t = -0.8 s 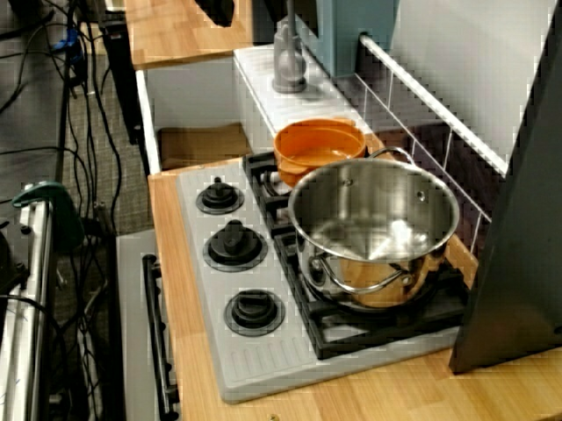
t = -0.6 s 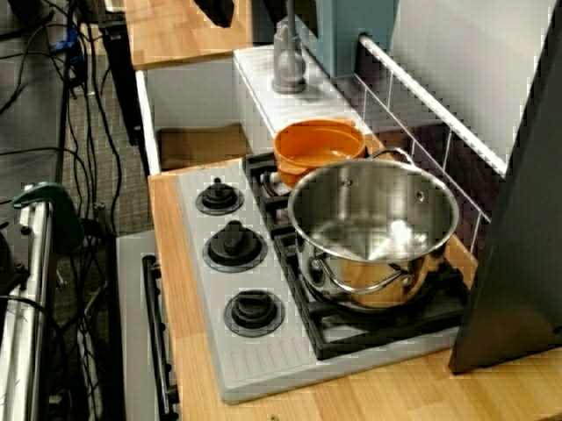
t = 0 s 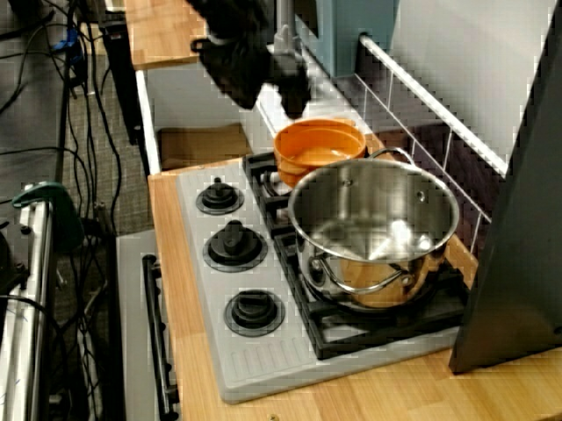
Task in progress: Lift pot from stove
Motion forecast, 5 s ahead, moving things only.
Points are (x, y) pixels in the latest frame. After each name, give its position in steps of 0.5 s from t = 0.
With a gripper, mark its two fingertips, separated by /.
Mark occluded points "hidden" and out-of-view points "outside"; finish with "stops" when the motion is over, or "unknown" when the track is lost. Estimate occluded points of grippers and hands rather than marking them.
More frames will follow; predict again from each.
orange plastic pot: (320, 154) (320, 154) (320, 154) (320, 154) (320, 154) (320, 154) (319, 150) (321, 142) (314, 125) (304, 104) (300, 75)
black robot gripper: (247, 108)/(293, 118) (253, 131)/(295, 146) (256, 125)/(298, 139) (259, 118)/(301, 132) (261, 123)/(302, 138) (264, 128)/(305, 144) (275, 130)/(301, 142) (282, 131)/(290, 135) (273, 113)/(280, 117) (261, 92)/(268, 95) (255, 64)/(263, 68)

